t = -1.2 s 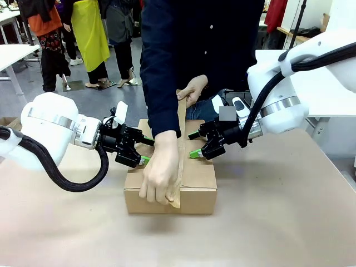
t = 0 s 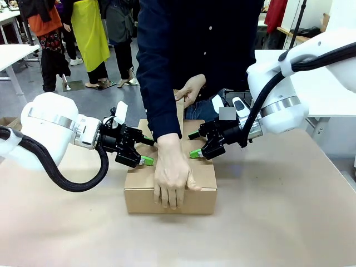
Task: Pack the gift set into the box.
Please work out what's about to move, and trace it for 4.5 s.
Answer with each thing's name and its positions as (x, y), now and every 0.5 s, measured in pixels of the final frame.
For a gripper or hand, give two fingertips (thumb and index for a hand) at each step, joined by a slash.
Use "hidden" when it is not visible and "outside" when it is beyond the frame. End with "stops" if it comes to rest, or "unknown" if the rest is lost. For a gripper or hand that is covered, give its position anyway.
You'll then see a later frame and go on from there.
hand on the left: (200, 189)/(180, 206) (197, 169)/(180, 189) (195, 149)/(180, 172) (192, 130)/(181, 155) (186, 128)/(177, 149) (180, 126)/(173, 143) (175, 125)/(169, 137) outside outside outside
hand on the right: (175, 99)/(182, 108) (175, 101)/(182, 109) (174, 102)/(181, 109) (174, 104)/(180, 110) (183, 108)/(189, 114) (192, 111)/(197, 118) (201, 115)/(205, 122) outside outside (207, 130)/(211, 138)
robot's left gripper: (153, 163)/(154, 143) (153, 162)/(154, 143) (153, 163)/(154, 143) (153, 163)/(154, 144) (153, 163)/(154, 144) (153, 163)/(154, 144) (153, 163)/(154, 144) (153, 163)/(154, 144) (153, 161)/(154, 142) (78, 130)/(87, 112)
robot's right gripper: (189, 139)/(190, 155) (189, 139)/(190, 155) (189, 139)/(190, 155) (189, 139)/(190, 155) (189, 139)/(190, 155) (189, 139)/(190, 155) (189, 139)/(190, 155) (189, 139)/(190, 155) (190, 137)/(191, 153) (278, 110)/(279, 123)

